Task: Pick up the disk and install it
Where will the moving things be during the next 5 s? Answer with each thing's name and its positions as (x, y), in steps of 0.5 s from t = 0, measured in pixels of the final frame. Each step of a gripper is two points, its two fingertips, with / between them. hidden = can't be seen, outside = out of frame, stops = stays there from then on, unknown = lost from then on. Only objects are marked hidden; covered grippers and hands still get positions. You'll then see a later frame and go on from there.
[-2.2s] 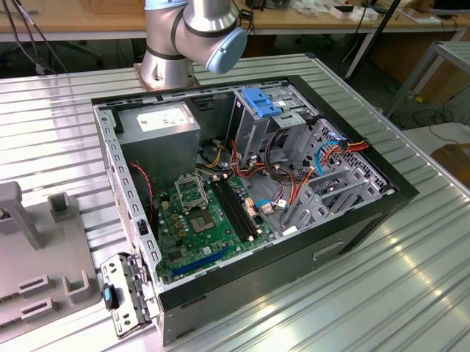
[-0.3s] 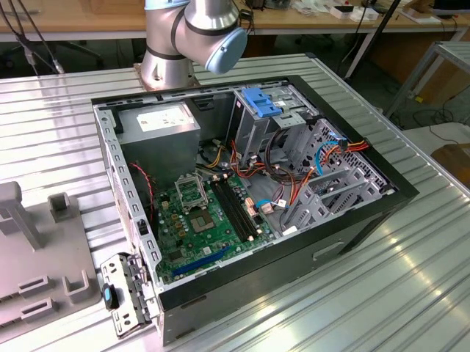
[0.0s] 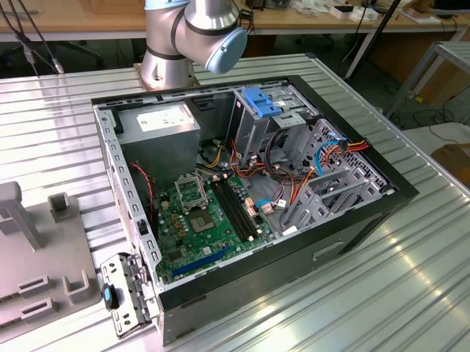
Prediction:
hard disk in blue caddy: hidden hidden hidden hidden hidden hidden hidden hidden hidden (4, 85) (12, 70)

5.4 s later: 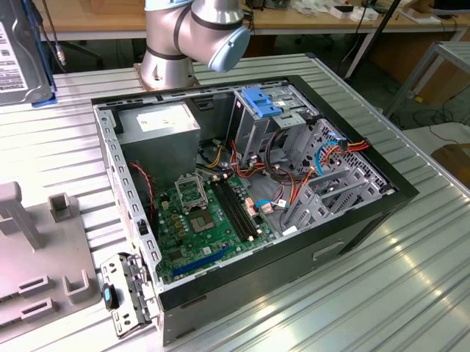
hard disk in blue caddy: (19, 54) (29, 52) (37, 50) (41, 49) (48, 48) (56, 47) (67, 47) (78, 46) (92, 46) (104, 45) (108, 47)
gripper: outside outside outside outside outside outside outside outside outside outside outside/(83, 3)

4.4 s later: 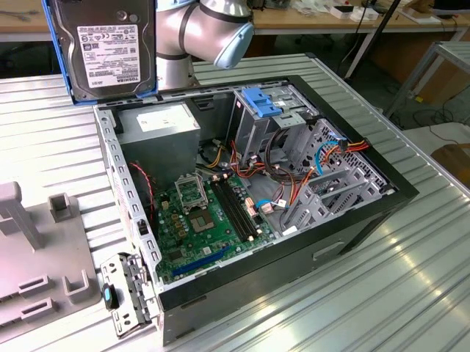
hard disk in blue caddy: (104, 45) (107, 47) (111, 50) (116, 55) (122, 63) (142, 65) (164, 64) (187, 64) (205, 64) (222, 63) (235, 63)
gripper: outside outside/(83, 2) outside/(87, 9) (85, 6)/(91, 19) (90, 17)/(97, 31) (111, 21)/(119, 35) (138, 22)/(147, 36) (163, 24)/(173, 37) (186, 25)/(196, 38) (208, 26)/(219, 38) (218, 27)/(229, 39)

